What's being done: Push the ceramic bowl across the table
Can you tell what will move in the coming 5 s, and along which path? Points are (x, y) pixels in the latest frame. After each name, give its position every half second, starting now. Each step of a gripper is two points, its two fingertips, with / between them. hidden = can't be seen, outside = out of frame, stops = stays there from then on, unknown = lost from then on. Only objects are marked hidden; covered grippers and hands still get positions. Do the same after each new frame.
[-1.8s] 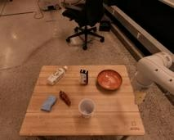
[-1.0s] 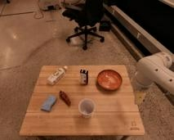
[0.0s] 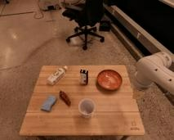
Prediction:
robot's right gripper: (131, 95)/(128, 84) (131, 95)/(128, 84) (130, 95)/(128, 85) (130, 94)/(127, 84) (129, 95)/(127, 85) (129, 95)/(127, 84) (128, 95)/(126, 84) (129, 94)/(126, 84) (129, 94)/(126, 84) (128, 94)/(126, 84) (125, 94)/(123, 84)

